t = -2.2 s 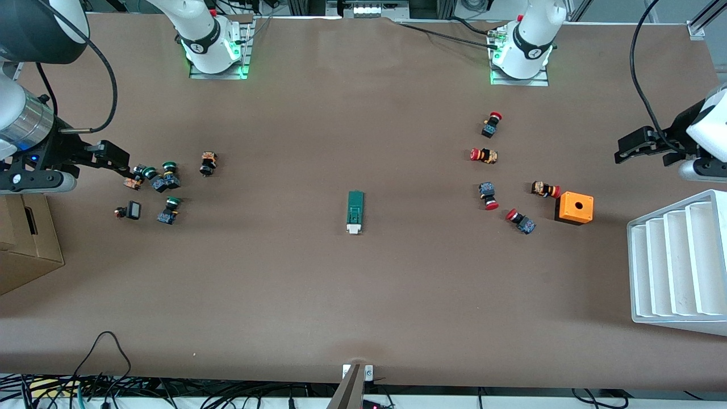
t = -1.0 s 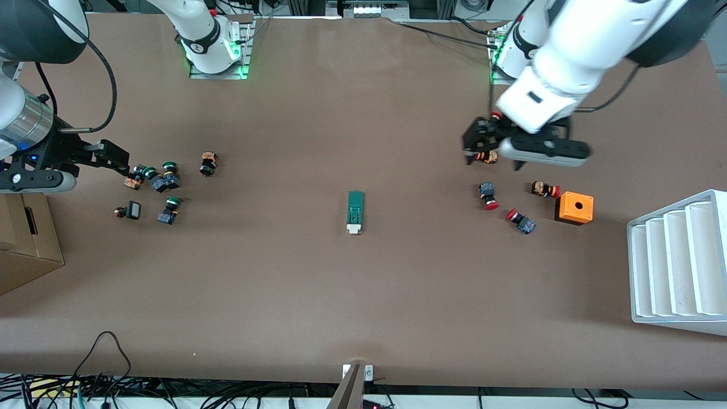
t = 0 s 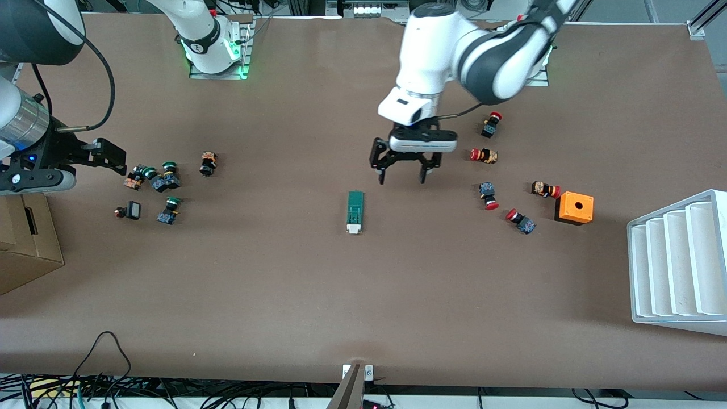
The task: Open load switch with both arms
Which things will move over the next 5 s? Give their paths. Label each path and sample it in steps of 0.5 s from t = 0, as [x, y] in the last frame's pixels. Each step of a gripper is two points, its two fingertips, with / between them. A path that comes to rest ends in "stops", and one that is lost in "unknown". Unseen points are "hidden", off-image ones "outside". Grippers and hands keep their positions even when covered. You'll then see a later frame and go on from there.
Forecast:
robot's left gripper: [381, 183]/[418, 182] [360, 187]/[394, 186] [353, 186]/[384, 186] [345, 183]/[375, 184] [344, 187]/[373, 187] [343, 189]/[371, 190] [347, 193]/[369, 194] stops
robot's right gripper: [77, 175]/[123, 171] [69, 175]/[115, 171] [61, 171]/[107, 169] [63, 175]/[107, 175] [99, 205]/[137, 208] [156, 228]/[186, 245] [204, 236]/[226, 262] [264, 236]/[276, 267] [322, 224]/[328, 254] [348, 216]/[352, 242] [351, 220]/[354, 239]

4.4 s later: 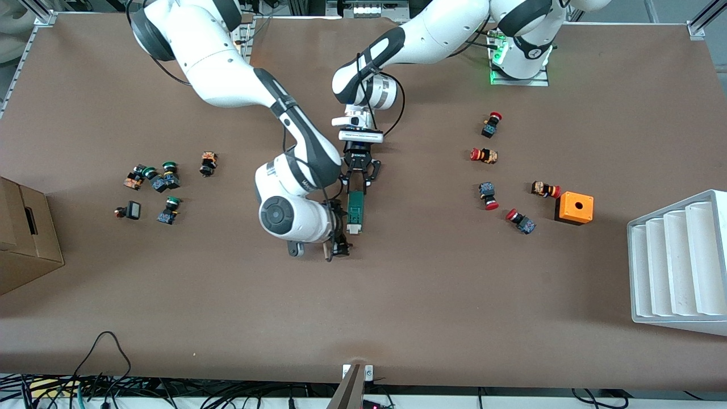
robot's right gripper: [344, 215]/[349, 245] [351, 219]/[354, 239] [352, 222]/[354, 239] [353, 222]/[354, 238] [354, 221]/[354, 236] [354, 223]/[354, 234] [355, 222]/[355, 233] [359, 217]/[359, 228] [360, 216]/[360, 227] [359, 213]/[360, 224] [356, 207]/[357, 218]

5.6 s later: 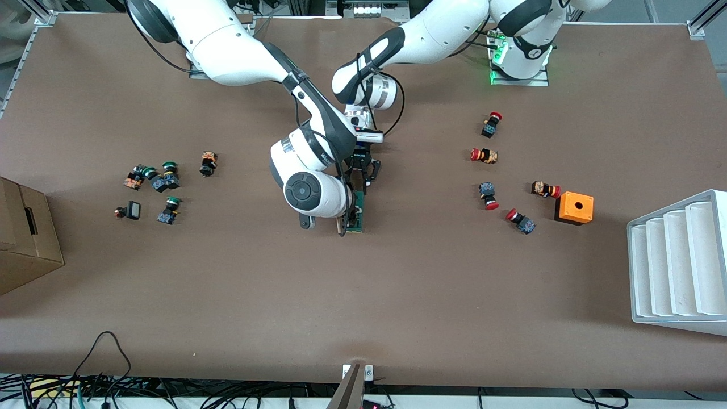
robot's left gripper: [349, 194]/[363, 195] [349, 194]/[363, 195] [349, 194]/[363, 195] [349, 194]/[363, 195] [349, 194]/[363, 195] [340, 193]/[365, 194] [339, 194]/[369, 193] [347, 201]/[379, 197] [379, 211]/[414, 202] [431, 203]/[467, 188] [491, 207]/[531, 195]
robot's right gripper: [354, 198]/[356, 209] [354, 196]/[355, 207] [354, 192]/[355, 203] [354, 193]/[355, 202] [354, 193]/[355, 202] [334, 191]/[339, 214] [230, 187]/[253, 214] [110, 177]/[145, 183] [60, 159]/[104, 159] [64, 164]/[109, 164] [65, 163]/[112, 161]

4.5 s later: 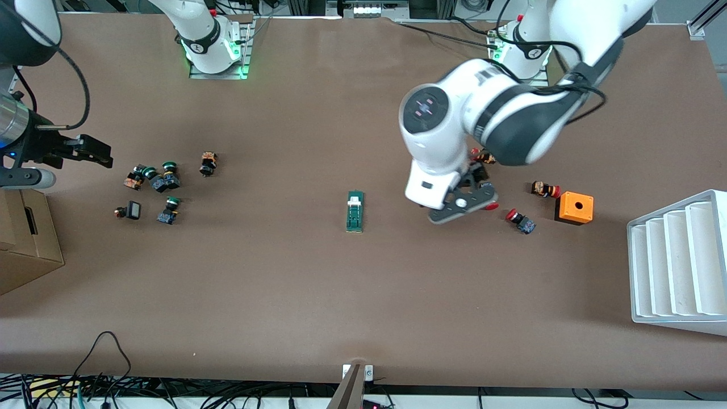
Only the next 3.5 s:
robot's left gripper: [436, 203]/[472, 188] [496, 206]/[536, 195] [543, 197]/[586, 189] [579, 200]/[623, 196] [607, 192]/[653, 190] [616, 178]/[662, 180] [622, 172]/[667, 176] [635, 161]/[684, 163]

